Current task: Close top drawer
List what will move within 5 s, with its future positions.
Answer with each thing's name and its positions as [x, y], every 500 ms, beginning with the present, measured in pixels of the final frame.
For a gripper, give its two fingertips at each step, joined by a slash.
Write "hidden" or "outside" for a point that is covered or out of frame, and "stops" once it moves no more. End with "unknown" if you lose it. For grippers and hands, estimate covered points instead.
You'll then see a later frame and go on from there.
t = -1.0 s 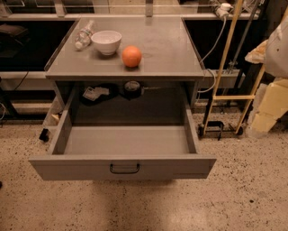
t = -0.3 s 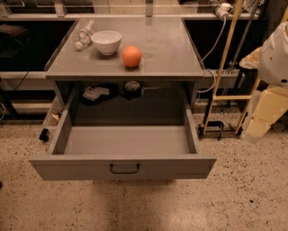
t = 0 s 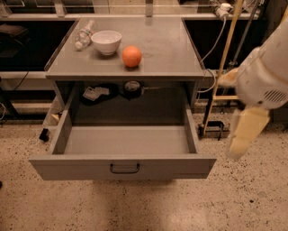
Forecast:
gray top drawer with black handle: [126, 129] [126, 129] [126, 129] [126, 129] [126, 125] [127, 117] [127, 110] [127, 105] [127, 104] [128, 98] [129, 93]
robot gripper with yellow fingers: [232, 158]/[218, 82] [203, 200]/[181, 125] [184, 229]/[164, 163] [170, 229]/[162, 173] [162, 225]/[163, 169] [156, 211]/[165, 157] [151, 186]/[166, 142] [146, 168]/[166, 131] [145, 165]/[165, 130] [143, 155]/[162, 121] [140, 139]/[157, 110]

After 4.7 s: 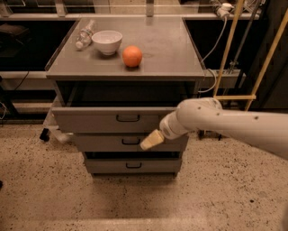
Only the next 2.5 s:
gray top drawer with black handle: [129, 97] [129, 92] stops
robot gripper with yellow fingers: [142, 148]/[160, 116] [138, 134]/[155, 107] [141, 134]/[160, 107] [147, 141]/[170, 112] [153, 148]/[180, 116] [156, 163]/[189, 139]

